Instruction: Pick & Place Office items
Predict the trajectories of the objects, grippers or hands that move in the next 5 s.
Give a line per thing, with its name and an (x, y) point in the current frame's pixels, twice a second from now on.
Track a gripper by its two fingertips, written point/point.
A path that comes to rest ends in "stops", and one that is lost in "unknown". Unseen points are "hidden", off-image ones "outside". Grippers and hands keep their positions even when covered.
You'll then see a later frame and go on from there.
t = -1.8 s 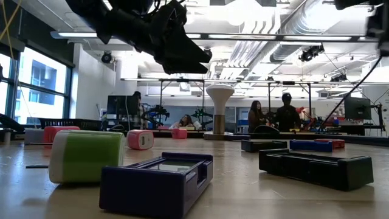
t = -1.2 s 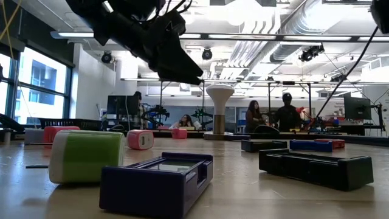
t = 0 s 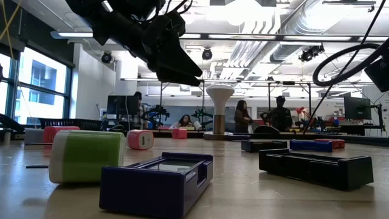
robot's left gripper: (199, 85)/(201, 75) (199, 85)/(201, 75) (199, 85)/(201, 76) (199, 85)/(200, 76) (196, 89)/(197, 81) (196, 89)/(197, 81) (195, 91)/(197, 82) (192, 95)/(194, 88) (188, 100)/(190, 93) (190, 97)/(193, 90) (194, 93)/(197, 83)
robot's right gripper: outside outside outside (314, 59)/(317, 63) (307, 63)/(311, 66) (354, 90)/(330, 75) (334, 106)/(308, 99) (345, 122)/(317, 117) (345, 123)/(315, 119) (344, 134)/(312, 128) (346, 154)/(316, 147)

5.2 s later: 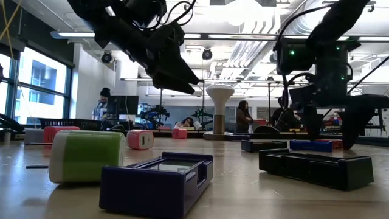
red battery charger: (329, 144) (328, 144) (320, 143) (295, 134) (264, 104) (252, 86) stops
robot's left gripper: (193, 93)/(197, 84) (194, 92)/(198, 83) (195, 90)/(198, 81) (196, 87)/(196, 76) (207, 65)/(201, 71) (234, 59)/(225, 83) (236, 52)/(229, 77) (239, 47)/(230, 74) (247, 58)/(238, 85) (248, 61)/(243, 79) (246, 70)/(244, 75)
robot's right gripper: (347, 155)/(315, 150) (334, 154)/(313, 150) (316, 152)/(308, 150) (290, 143)/(283, 141) (256, 101)/(248, 102) (246, 81)/(238, 85) (246, 81)/(239, 86) (247, 80)/(239, 86) stops

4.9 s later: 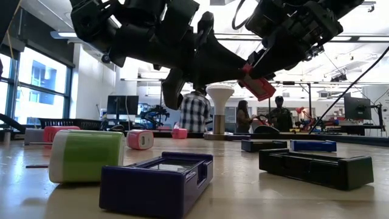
red battery charger: (255, 82) (246, 97) (206, 106) (142, 82) (87, 91) (79, 97) (74, 107) (73, 112) (71, 118) (70, 119) hidden
robot's left gripper: (246, 68)/(244, 75) (241, 81)/(240, 85) (203, 99)/(202, 102) (137, 68)/(138, 70) (92, 82)/(91, 85) (81, 88)/(81, 90) (81, 99)/(81, 101) (79, 104)/(79, 105) (75, 110)/(76, 111) (75, 111)/(76, 112) (77, 108)/(79, 112)
robot's right gripper: (247, 78)/(239, 85) (243, 82)/(235, 91) (241, 90)/(236, 94) (243, 92)/(238, 96) (245, 88)/(237, 95) (250, 94)/(240, 101) (262, 88)/(245, 98) (262, 83)/(245, 95) (265, 76)/(245, 89) (265, 75)/(246, 90) (263, 72)/(244, 87)

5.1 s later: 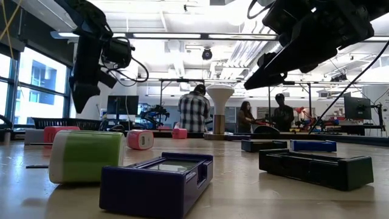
gray USB wall adapter: (38, 137) (38, 137) (38, 137) (38, 137) (38, 137) (38, 137) (38, 137) (38, 137) (40, 137) (40, 137) (45, 133)
robot's left gripper: (76, 106)/(78, 111) (84, 96)/(83, 102) (77, 92)/(74, 93) (65, 90)/(62, 88) (61, 93)/(56, 93) (53, 107)/(45, 109) (45, 118)/(38, 122) (39, 126)/(35, 133) (52, 127)/(49, 135) (37, 134)/(40, 144) (38, 138)/(40, 144)
robot's right gripper: (263, 72)/(244, 87) (261, 71)/(243, 86) (261, 68)/(241, 82) (254, 56)/(233, 66) (260, 50)/(234, 63) (264, 47)/(236, 61) (264, 47)/(236, 61) (264, 47)/(236, 61) (264, 47)/(236, 61) (264, 47)/(236, 61) (269, 41)/(237, 59)

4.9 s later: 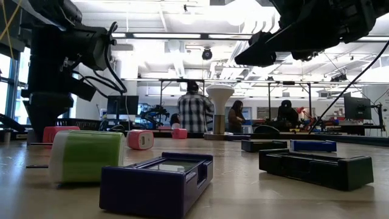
gray USB wall adapter: (40, 137) (65, 117) (109, 64) (175, 23) (210, 22) (217, 23) (219, 22) (221, 20) (234, 25) (260, 28) (332, 17)
robot's left gripper: (37, 138)/(40, 145) (61, 119)/(62, 126) (108, 69)/(107, 69) (174, 25)/(176, 17) (214, 37)/(220, 29) (223, 29)/(228, 19) (224, 26)/(229, 16) (224, 27)/(229, 17) (222, 32)/(230, 17) (218, 44)/(224, 30) (213, 53)/(220, 41)
robot's right gripper: (264, 46)/(235, 60) (310, 11)/(255, 42) outside/(238, 32) outside/(221, 21) outside/(219, 18) outside/(217, 12) outside/(216, 12) outside/(216, 9) (220, 12)/(218, 22) (254, 14)/(254, 19) outside

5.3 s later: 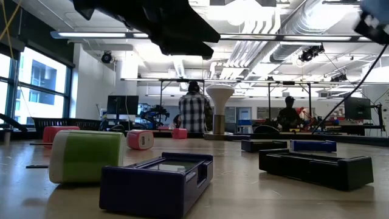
robot's left gripper: (213, 53)/(219, 41) (204, 68)/(207, 59) (203, 70)/(205, 63) (203, 68)/(205, 61) (202, 67)/(203, 57) (197, 74)/(197, 66) (185, 88)/(179, 88) (168, 99)/(156, 100) (156, 107)/(142, 110) (159, 109)/(151, 112) (163, 110)/(157, 112)
robot's right gripper: outside/(379, 8) outside outside outside outside outside (351, 65)/(354, 67) (309, 77)/(309, 76) (298, 97)/(293, 101) (296, 115)/(290, 116) (309, 130)/(303, 131)

